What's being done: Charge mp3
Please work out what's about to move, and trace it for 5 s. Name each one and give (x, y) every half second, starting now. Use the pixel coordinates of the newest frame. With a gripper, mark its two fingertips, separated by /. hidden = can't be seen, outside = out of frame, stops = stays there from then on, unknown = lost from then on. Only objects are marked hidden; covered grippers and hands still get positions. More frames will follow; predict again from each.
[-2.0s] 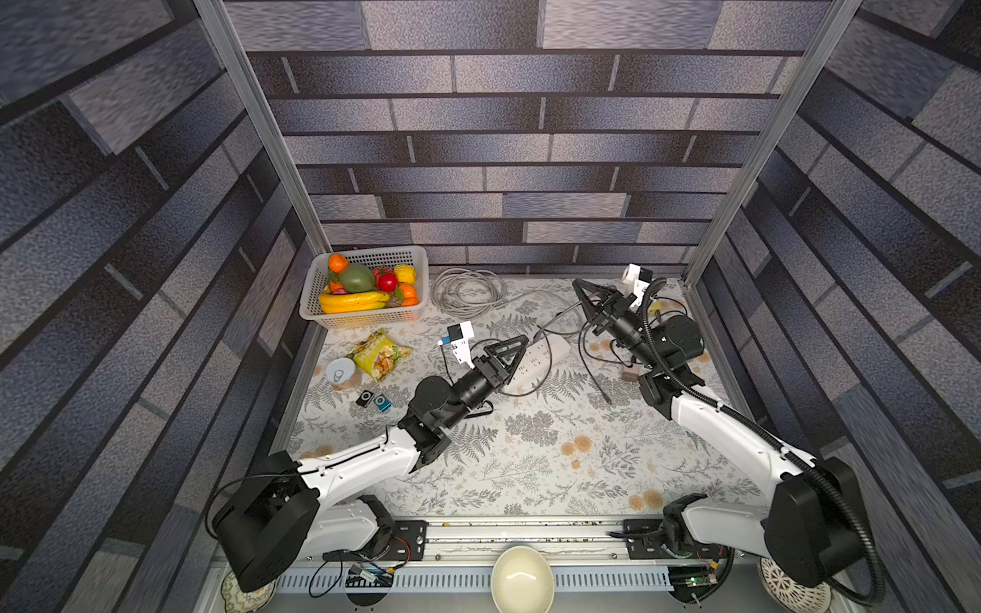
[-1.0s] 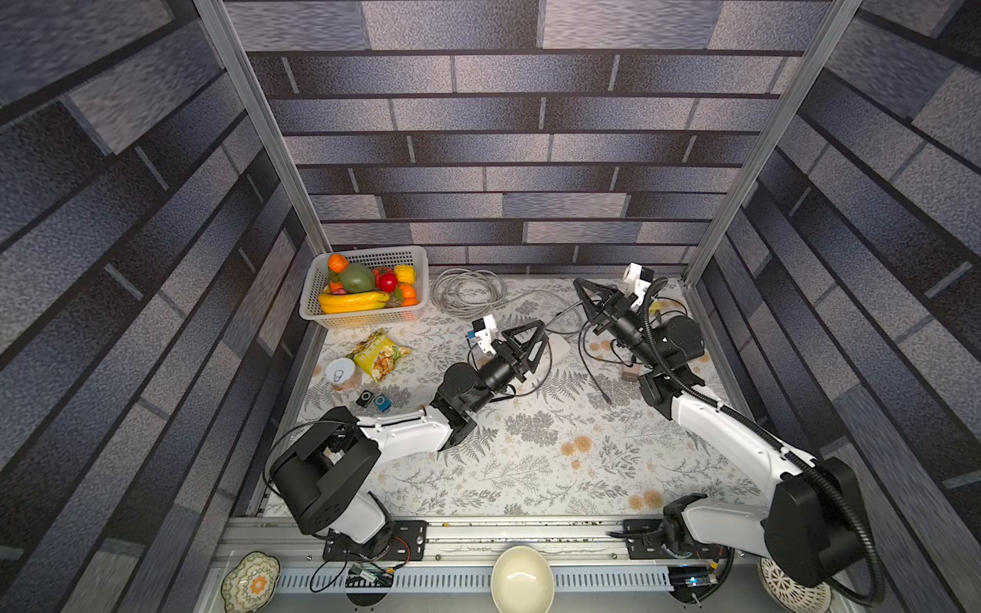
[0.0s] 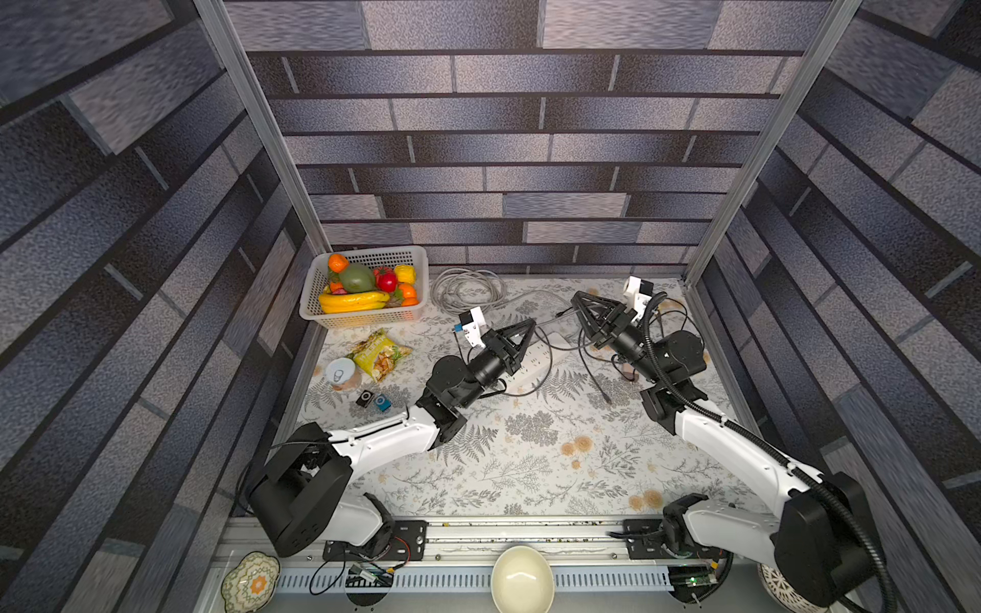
robot's left gripper: (533, 323)/(533, 321) (534, 325)/(535, 324) (539, 327)/(540, 326) (541, 330)/(542, 329) (529, 342)/(534, 330) (521, 345)/(526, 332) (534, 347)/(539, 336) (525, 352)/(529, 340) (535, 338)/(538, 327) (544, 334)/(546, 328) (548, 333)/(549, 332)
robot's right gripper: (576, 294)/(572, 299) (545, 319)/(543, 325) (539, 326)/(539, 329) (548, 322)/(548, 327) (558, 324)/(558, 324) stops

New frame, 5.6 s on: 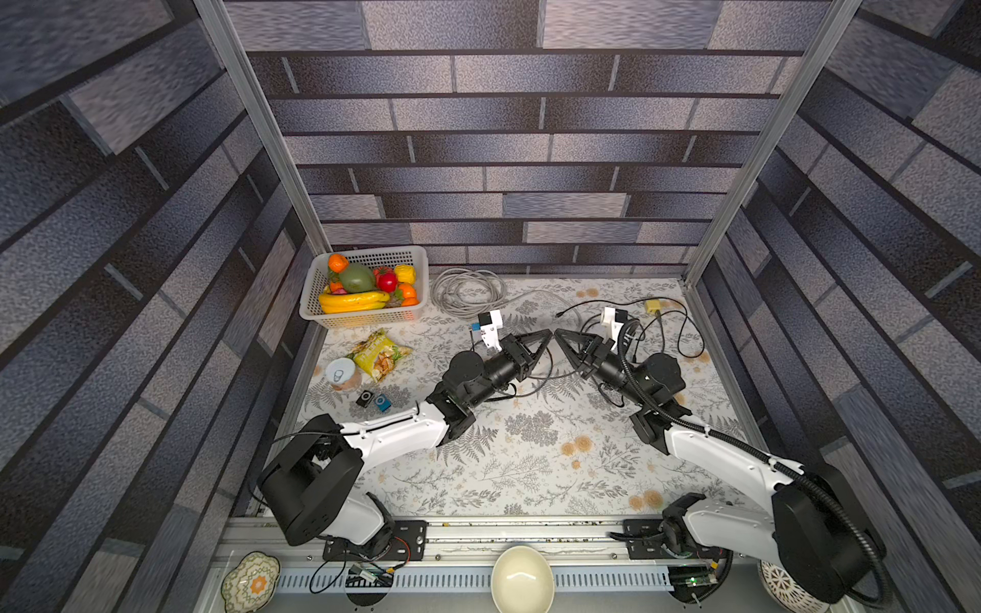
robot's left gripper: (550, 335)/(551, 333) (552, 334)/(553, 332) (553, 335)/(554, 333) (554, 339)/(554, 338) (554, 340)/(554, 338) (554, 340)/(554, 338) (554, 341)/(555, 339) (481, 339)/(493, 324) (367, 362)/(404, 340) (362, 403)/(387, 389) (371, 403)/(387, 391)
robot's right gripper: (555, 332)/(554, 334) (556, 332)/(555, 334) (557, 338)/(557, 338) (558, 343)/(558, 343) (559, 343)/(559, 344) (560, 341)/(560, 343) (560, 340)/(560, 341) (569, 345)/(569, 346) (564, 354)/(564, 354) (560, 356)/(560, 356) (557, 358)/(557, 358)

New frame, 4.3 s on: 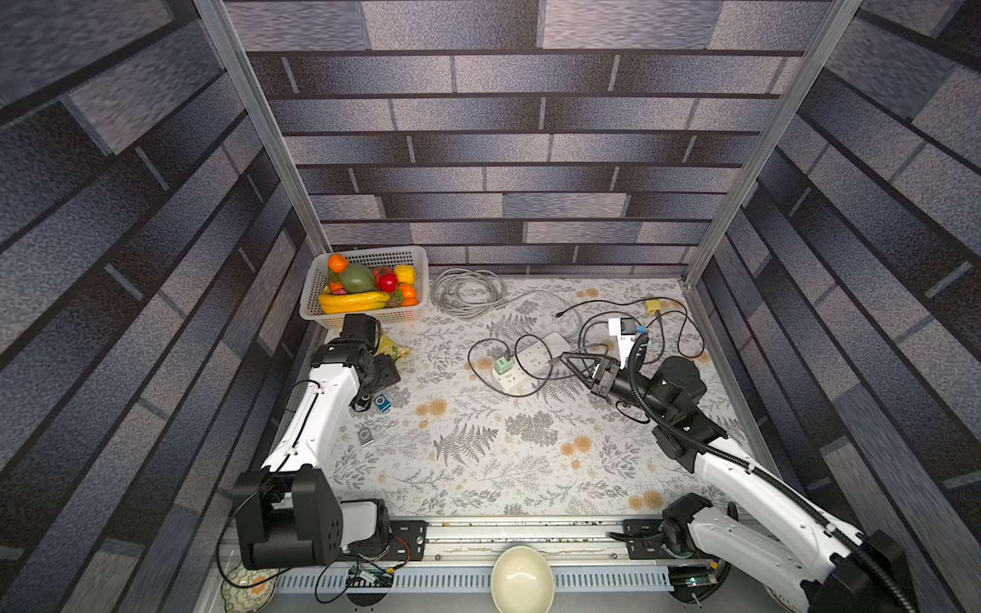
blue mp3 player: (382, 403) (382, 403) (382, 403) (382, 403) (384, 403) (387, 404) (398, 405) (468, 357) (507, 354) stops
robot's left gripper: (360, 392)/(390, 378) (370, 404)/(387, 392) (372, 403)/(388, 392) (373, 402)/(388, 391) (377, 402)/(390, 393) (381, 404)/(392, 397) (393, 403)/(403, 398) (459, 357)/(469, 355) (498, 347)/(507, 346) stops
robot's right gripper: (562, 356)/(562, 356) (558, 358)/(558, 358) (555, 358)/(556, 358) (555, 358)/(555, 358) (555, 358)/(555, 358) (555, 358)/(555, 358) (555, 359)/(555, 359) (560, 353)/(561, 352) (540, 359)/(541, 359) (533, 354)/(534, 354) (529, 349)/(530, 348)

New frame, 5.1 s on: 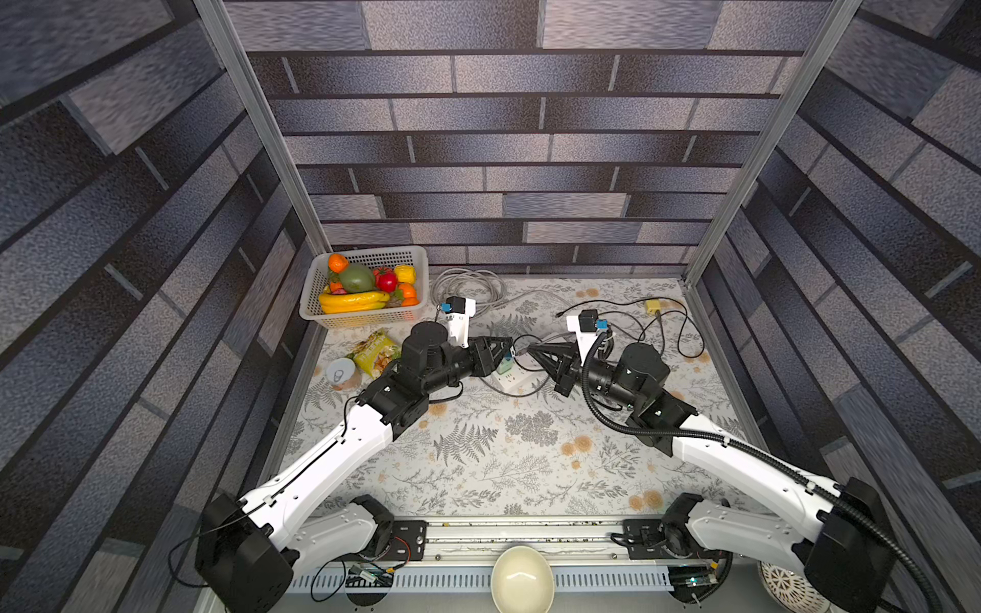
blue mp3 player: (510, 352) (512, 352) (510, 352) (509, 352) (506, 352) (506, 350) (505, 349) (503, 353) (500, 354) hidden (448, 429)
robot's left gripper: (503, 343)/(512, 342) (505, 343)/(514, 343) (504, 344)/(513, 343) (502, 346)/(511, 345) (500, 345)/(509, 344) (498, 343)/(507, 341) (496, 342)/(504, 339) (497, 347)/(504, 343) (495, 346)/(502, 341) (452, 402)/(462, 397) (429, 428)/(455, 413)

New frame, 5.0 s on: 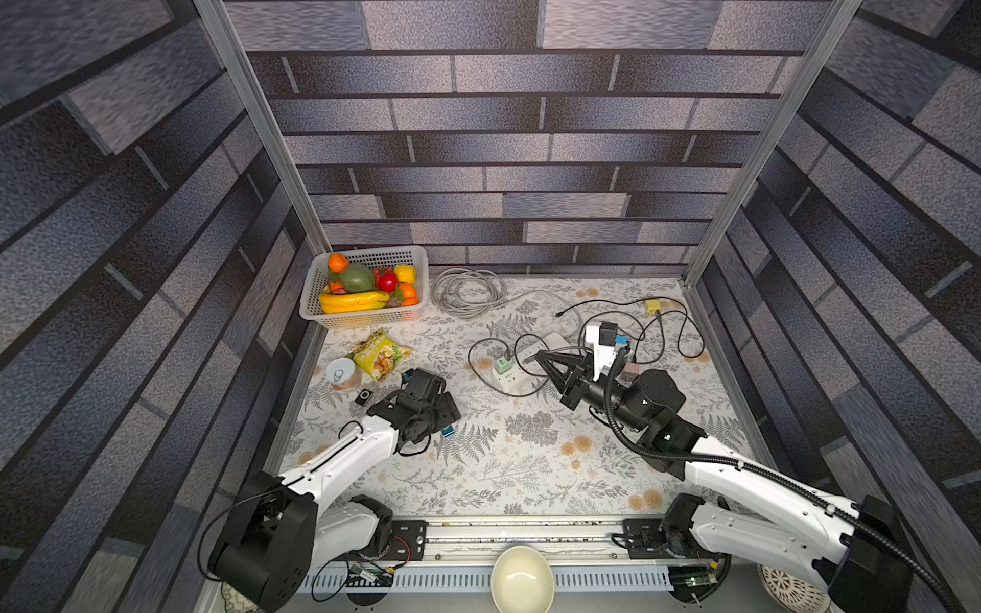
robot's left gripper: (429, 425)/(456, 410) (490, 336)/(501, 327) (527, 339)/(527, 332) (533, 340)/(532, 334) (531, 335)/(531, 335) (530, 337)/(530, 336) (534, 342)/(534, 341) (534, 341)/(534, 341) (534, 339)/(534, 339) (484, 341)/(490, 330) (442, 406)/(473, 397)
robot's right gripper: (536, 356)/(537, 355) (547, 344)/(548, 344) (547, 339)/(548, 339) (543, 339)/(543, 338) (542, 338)/(542, 338) (544, 344)/(549, 341) (542, 339)/(544, 339) (538, 342)/(538, 342) (539, 339)/(539, 339) (544, 341)/(544, 341) (545, 349)/(545, 349)

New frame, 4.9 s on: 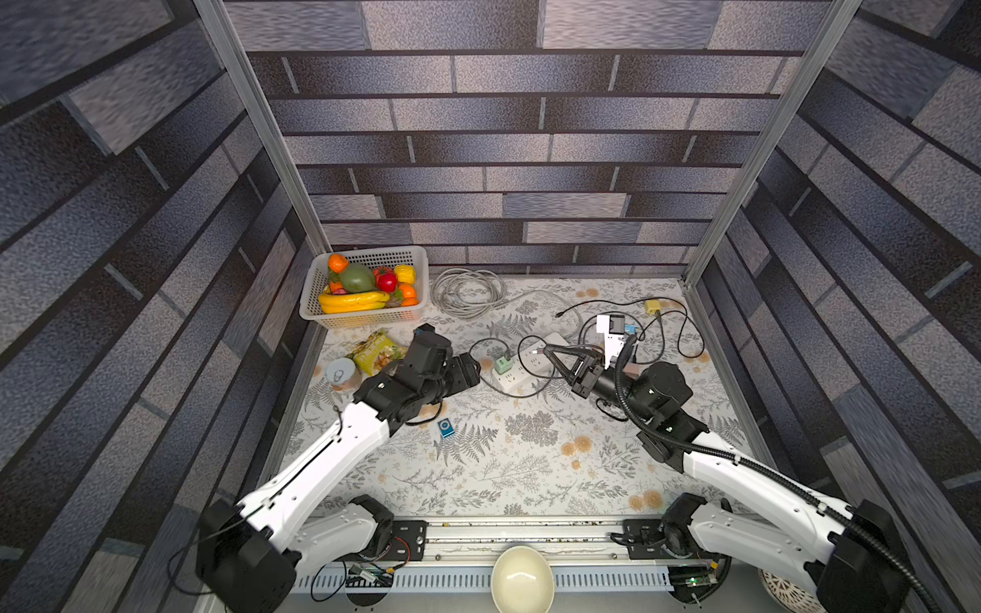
blue mp3 player: (446, 428) (446, 428) (446, 431) (446, 431) (447, 430) (459, 422) (486, 383) (492, 371) stops
robot's left gripper: (449, 379)/(479, 367) (433, 419)/(459, 412) (433, 428)/(455, 422) (435, 430)/(453, 425) (439, 427)/(453, 423) (456, 422)/(466, 419) (489, 366)/(493, 364) stops
robot's right gripper: (546, 348)/(546, 347) (546, 358)/(546, 358) (547, 361)/(547, 360) (548, 363)/(548, 362) (548, 363)/(548, 362) (546, 365)/(546, 365) (509, 362)/(510, 361) (501, 371)/(502, 370) stops

